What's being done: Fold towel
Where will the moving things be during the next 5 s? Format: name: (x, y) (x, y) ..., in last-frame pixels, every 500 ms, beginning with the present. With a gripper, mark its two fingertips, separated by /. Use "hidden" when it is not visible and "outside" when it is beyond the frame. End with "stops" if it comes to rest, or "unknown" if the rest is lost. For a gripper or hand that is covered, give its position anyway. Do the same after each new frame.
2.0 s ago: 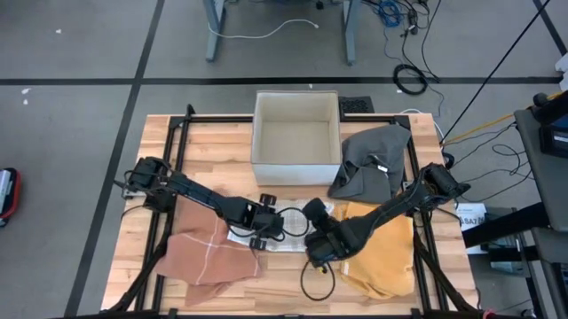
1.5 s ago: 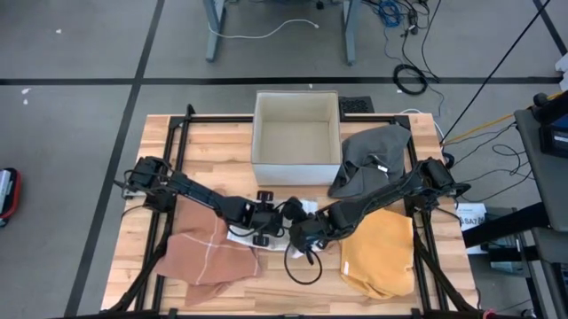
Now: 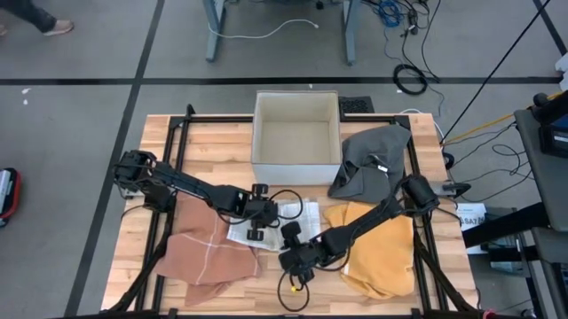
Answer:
robot's left gripper: (271, 208)/(270, 218) (264, 210)/(263, 219) (265, 210)/(264, 219) (266, 208)/(265, 217) (255, 190)/(255, 201) (248, 212)/(247, 221) (249, 217)/(248, 226) stops
robot's right gripper: (283, 257)/(281, 248) (280, 240)/(280, 239) (280, 251)/(279, 247) (277, 234)/(277, 225) (275, 208)/(275, 200) (272, 213)/(270, 205) (270, 217)/(268, 209) (275, 205)/(274, 204) (273, 207)/(273, 206) (274, 211)/(271, 203) (274, 195)/(274, 194)

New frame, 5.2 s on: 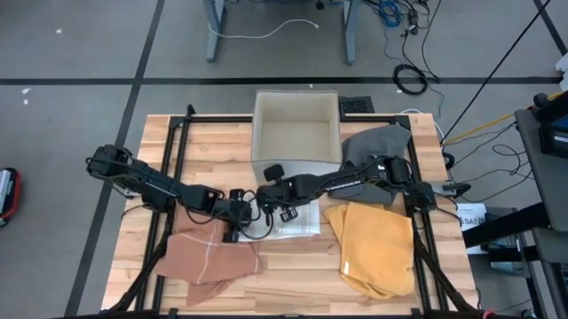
white plaid towel: (279, 215) (279, 216) (277, 219) (276, 232) (276, 246) (277, 245) (280, 243) (282, 241) stops
robot's left gripper: (249, 216)/(248, 225) (249, 217)/(248, 226) (249, 219)/(247, 228) (246, 234)/(243, 243) (253, 238)/(249, 247) (242, 262)/(236, 271) (232, 271)/(226, 280) (232, 261)/(227, 270) (232, 253)/(229, 263) (237, 250)/(234, 260) (244, 250)/(243, 259)
robot's right gripper: (274, 190)/(274, 190) (275, 197)/(274, 192) (282, 225)/(280, 217) (281, 247)/(279, 240) (282, 255)/(280, 247) (282, 269)/(280, 261) (295, 272)/(292, 265) (303, 265)/(300, 258) (262, 261)/(261, 253) (257, 262)/(257, 254) (258, 258)/(257, 250)

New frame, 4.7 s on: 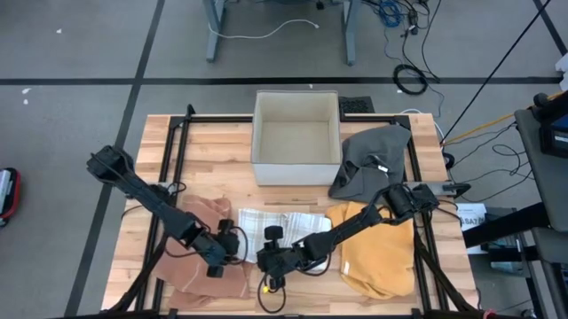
white plaid towel: (283, 239) (284, 240) (285, 240) (286, 242) (286, 246) (287, 247) (288, 248) (288, 250) (287, 252) stops
robot's left gripper: (239, 250)/(237, 260) (246, 253)/(245, 259) (250, 256)/(249, 261) (262, 256)/(260, 260) (276, 257)/(274, 259) (278, 256)/(276, 258) (280, 257)/(279, 260) (281, 265)/(280, 268) (295, 272)/(293, 274) (301, 273)/(299, 275) (304, 270)/(302, 272)
robot's right gripper: (257, 260)/(257, 253) (266, 255)/(265, 248) (291, 252)/(291, 247) (288, 260)/(288, 255) (272, 265)/(273, 260) (284, 269)/(284, 263) (309, 268)/(310, 262) (306, 264)/(307, 259) stops

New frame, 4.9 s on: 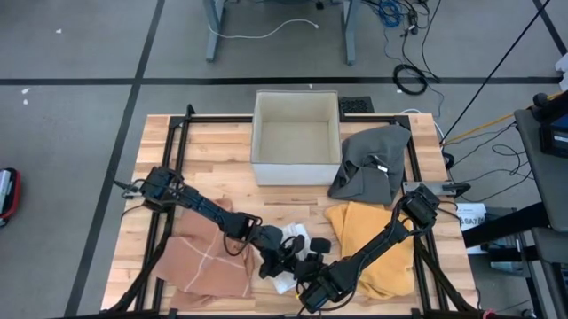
white plaid towel: (286, 256) (286, 256) (288, 256) (288, 256) (289, 255) (291, 254) (291, 254) (293, 254) (303, 253) (308, 255) (310, 258)
robot's left gripper: (303, 272)/(301, 274) (305, 267)/(303, 269) (305, 268)/(302, 269) (306, 267)/(299, 272) (308, 268)/(300, 275) (308, 269)/(300, 275) (308, 268)/(300, 274) (308, 270)/(301, 276) (310, 255)/(304, 262) (299, 243)/(290, 254) (288, 254)/(277, 264)
robot's right gripper: (302, 265)/(303, 260) (304, 264)/(305, 259) (313, 272)/(315, 263) (304, 295)/(304, 284) (304, 279)/(305, 269) (311, 267)/(314, 258) (304, 267)/(308, 258) (303, 265)/(305, 259) (311, 264)/(311, 263) (323, 271)/(323, 271) (328, 274)/(328, 274)

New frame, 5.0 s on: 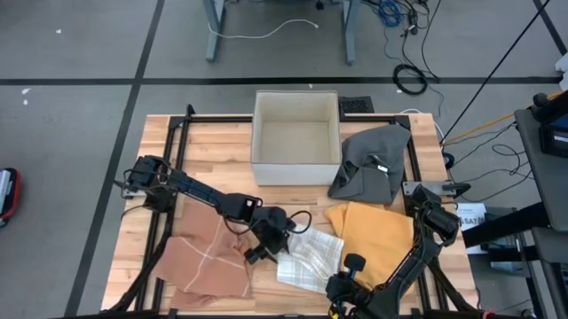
white plaid towel: (310, 258) (310, 258) (310, 258) (310, 258) (311, 256) (313, 253) (316, 251) (316, 248) (316, 246) stops
robot's left gripper: (288, 254)/(277, 264) (294, 255)/(285, 264) (298, 256)/(291, 262) (297, 255)/(293, 259) (299, 253)/(298, 253) (309, 231)/(309, 231) (312, 232)/(311, 232) (313, 228)/(313, 228) (316, 224)/(316, 225) (317, 220)/(315, 224) (314, 228)/(310, 236)
robot's right gripper: (328, 274)/(328, 274) (328, 274)/(328, 273) (328, 274)/(328, 273) (328, 274)/(328, 273) (328, 274)/(328, 273) (330, 269)/(330, 269) (341, 269)/(344, 262) (346, 265)/(349, 259) (324, 265)/(326, 259) (328, 256)/(331, 250) (328, 256)/(331, 250)

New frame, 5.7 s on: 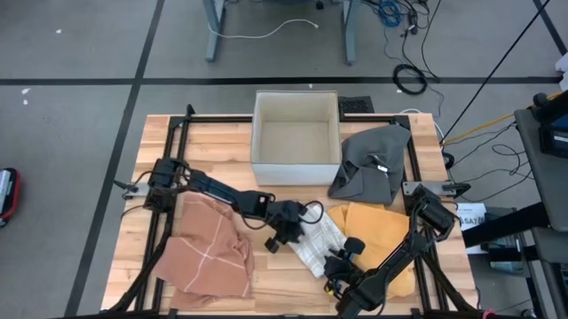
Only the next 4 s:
white plaid towel: (317, 239) (318, 237) (319, 235) (319, 233) (317, 233) (315, 232) (308, 237) (296, 246) (285, 255)
robot's left gripper: (304, 233)/(298, 240) (302, 241)/(296, 248) (305, 243)/(296, 251) (305, 244)/(297, 252) (310, 244)/(303, 254) (313, 242)/(310, 249) (307, 241)/(306, 243) (287, 241)/(285, 243) (274, 248)/(273, 250)
robot's right gripper: (327, 257)/(330, 251) (326, 284)/(327, 276) (319, 284)/(319, 269) (315, 262)/(315, 261) (312, 259)/(312, 259) (311, 256)/(311, 256) (319, 273)/(321, 262) (329, 273)/(333, 256) (315, 266)/(320, 251)

